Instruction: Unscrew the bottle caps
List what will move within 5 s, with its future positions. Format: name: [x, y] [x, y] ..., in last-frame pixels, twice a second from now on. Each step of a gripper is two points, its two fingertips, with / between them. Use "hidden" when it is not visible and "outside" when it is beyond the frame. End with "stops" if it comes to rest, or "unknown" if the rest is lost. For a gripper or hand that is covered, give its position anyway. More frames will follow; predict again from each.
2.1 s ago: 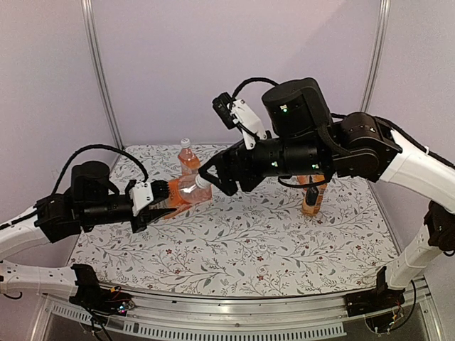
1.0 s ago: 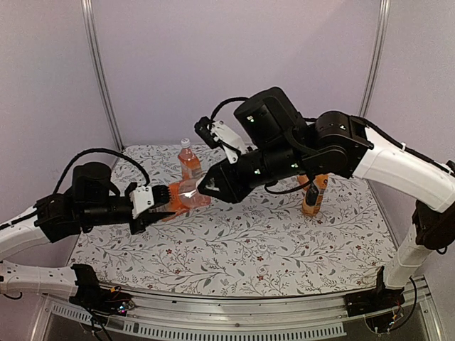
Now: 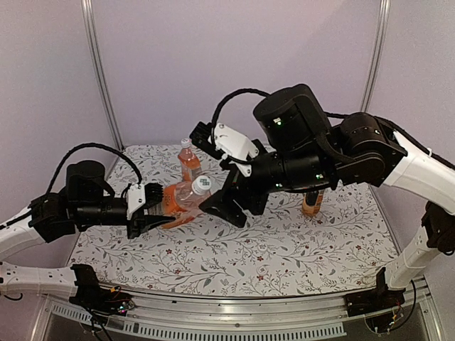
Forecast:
orange-labeled clear plastic bottle: [179, 202] [179, 193] [179, 184] [179, 177] [180, 181] [184, 220] [186, 233] [186, 199] [186, 193] [187, 214] [189, 234]
white bottle cap: [203, 185] [203, 178] [203, 171] [203, 166] [205, 169] [207, 201] [211, 216] [212, 181] [209, 177] [210, 200] [214, 218]
robot's left gripper: [172, 205]/[174, 219] [164, 185]/[170, 197] [165, 180]/[170, 192] [166, 180]/[171, 192] [167, 184]/[172, 197] [176, 219]/[176, 232] [178, 239]/[175, 252] [178, 200]/[180, 213] [175, 192]/[179, 205] [176, 194]/[179, 207] [181, 237]/[178, 250]
robot's right gripper: [202, 205]/[222, 166] [212, 159]/[244, 155] [203, 163]/[225, 162] [203, 168]/[212, 168] [201, 171]/[209, 171] [207, 206]/[210, 198] [213, 230]/[210, 217] [204, 196]/[223, 164] [206, 169]/[225, 165] [207, 177]/[214, 176] [214, 227]/[213, 216]

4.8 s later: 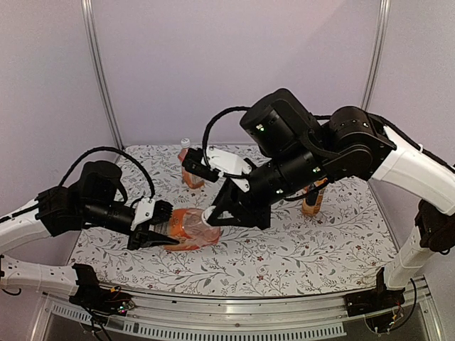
orange-labeled clear plastic bottle: [188, 228] [191, 234] [191, 221] [172, 193] [157, 177] [161, 182] [172, 189] [185, 193] [198, 197] [229, 191] [255, 184]
white bottle cap: [211, 215] [223, 218] [237, 209] hidden hidden [238, 259] stops
robot's left gripper: [180, 228]/[178, 242] [182, 237]/[179, 250] [183, 230]/[181, 244] [165, 191]/[170, 202] [148, 184]/[155, 192] [153, 187]/[158, 196] [162, 206]/[160, 219] [163, 213]/[160, 227] [161, 187]/[162, 222] [128, 173]/[148, 190] [129, 175]/[149, 191]
robot's right gripper: [211, 221]/[213, 212] [220, 224]/[217, 212] [233, 229]/[230, 217] [254, 219]/[258, 212] [241, 259]/[246, 254] [222, 258]/[244, 236] [186, 188]/[194, 148] [159, 194]/[162, 177] [174, 187]/[179, 176] [250, 148]/[258, 145] [256, 161]/[263, 160]

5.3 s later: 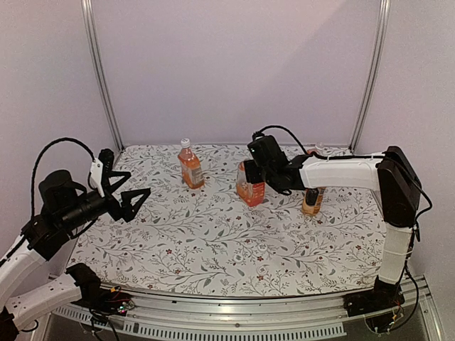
orange-labeled clear plastic bottle: [191, 166] [191, 166] [191, 166] [191, 166] [191, 166] [186, 163] [169, 160] [161, 176] [166, 169] [176, 159] [177, 159]
white bottle cap: [186, 143] [186, 143] [186, 143] [186, 143] [186, 143] [180, 138] [159, 129] [146, 143] [155, 129] [174, 108] [175, 107]
robot's left gripper: [130, 175]/[150, 191] [131, 175]/[151, 191] [136, 170]/[156, 186] [168, 137]/[185, 144] [185, 141]/[194, 145] [184, 142]/[189, 144] [157, 130]/[164, 131] [150, 140]/[156, 141] [140, 140]/[160, 152] [146, 164]/[143, 201] [152, 157]/[153, 183]
robot's right gripper: [250, 167]/[269, 163] [243, 166]/[269, 160] [240, 156]/[267, 147] [246, 131]/[274, 121] [247, 148]/[273, 133] [242, 154]/[266, 138] [173, 174]/[196, 148] [159, 181]/[181, 160] [173, 181]/[177, 177] [184, 177]/[185, 170] [185, 174]/[187, 167]

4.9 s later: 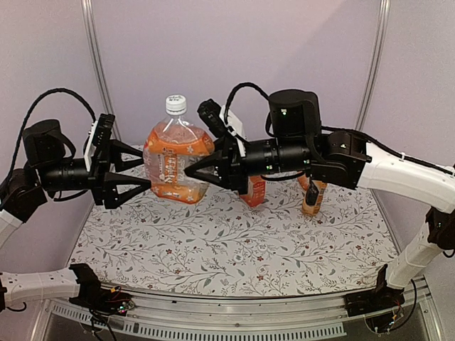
orange-labeled clear plastic bottle: [178, 156] [171, 174] [172, 169] [170, 166] [165, 161] [167, 163] [171, 208] [181, 235] [182, 207] [185, 204] [186, 206]
white bottle cap: [176, 104] [167, 123] [173, 121] [194, 146] [191, 146] [194, 146] [195, 174] hidden hidden [193, 175] hidden
robot's left gripper: [152, 159]/[152, 185] [160, 161]/[156, 190] [159, 173]/[157, 185] [154, 163]/[159, 174] [151, 156]/[156, 168] [152, 160]/[157, 172] [160, 219]/[159, 233] [172, 227]/[172, 239] [171, 203]/[176, 214] stops
robot's right gripper: [185, 175]/[187, 168] [181, 190]/[182, 183] [180, 197]/[187, 168] [190, 116]/[214, 109] [188, 150]/[202, 146] [189, 148]/[196, 146] [196, 213]/[196, 204] [209, 247]/[197, 204] [184, 180]/[212, 158] [186, 164]/[214, 155] [192, 175]/[199, 172]

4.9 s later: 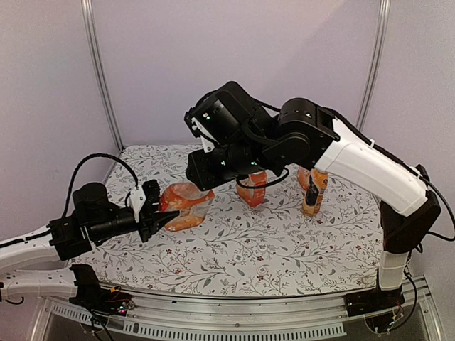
orange-labeled clear plastic bottle: [186, 204] [189, 220] [191, 231] [188, 227] [190, 225] [191, 226] [192, 234] [192, 241] [194, 243] [196, 239] [191, 227]
white bottle cap: hidden hidden hidden [203, 207] hidden hidden hidden [207, 227] hidden hidden [208, 206]
robot's left gripper: [173, 202]/[178, 212] [176, 216]/[179, 227] [179, 227]/[181, 239] [178, 223]/[180, 234] [178, 221]/[180, 233] [178, 221]/[180, 232] [179, 221]/[181, 233] [181, 236]/[181, 248] [183, 237]/[182, 249] [184, 232]/[183, 245] [181, 223]/[182, 235]
robot's right gripper: [190, 175]/[201, 171] [196, 201]/[200, 195] [207, 226]/[202, 212] [190, 211]/[208, 170] [187, 199]/[213, 189] [194, 202]/[211, 195] [199, 208]/[207, 204] [209, 236]/[207, 226] [213, 237]/[208, 229] [212, 238]/[207, 229] [202, 232]/[200, 182]

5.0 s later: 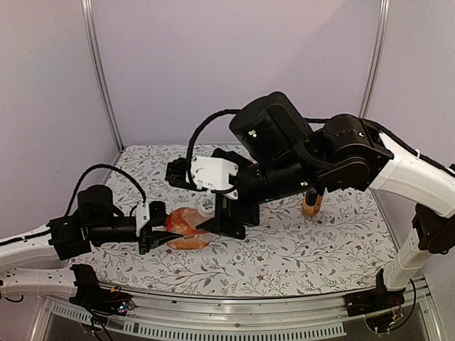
orange-labeled clear plastic bottle: [191, 226] [191, 219] [192, 218] [192, 217] [193, 235] [191, 253] [191, 240] [187, 215] [186, 208] [188, 213] [188, 218]
white bottle cap: [208, 206] hidden hidden hidden hidden hidden hidden hidden hidden [237, 274] [237, 274]
robot's left gripper: [181, 222]/[182, 233] [179, 213]/[182, 224] [179, 214]/[183, 225] [179, 213]/[183, 224] [181, 230]/[182, 241] [181, 246]/[179, 258] [181, 233]/[181, 246] [173, 207]/[177, 217] [172, 206]/[177, 216] [174, 210]/[178, 221] [176, 215]/[179, 226]
robot's right gripper: [199, 227]/[202, 180] [192, 206]/[216, 192] [193, 195]/[211, 186] [200, 194]/[213, 187] [204, 226]/[207, 217] [219, 248]/[212, 240] [252, 218]/[254, 209] [239, 269]/[243, 264] [229, 280]/[245, 260] [213, 246]/[227, 211] [186, 207]/[193, 183]

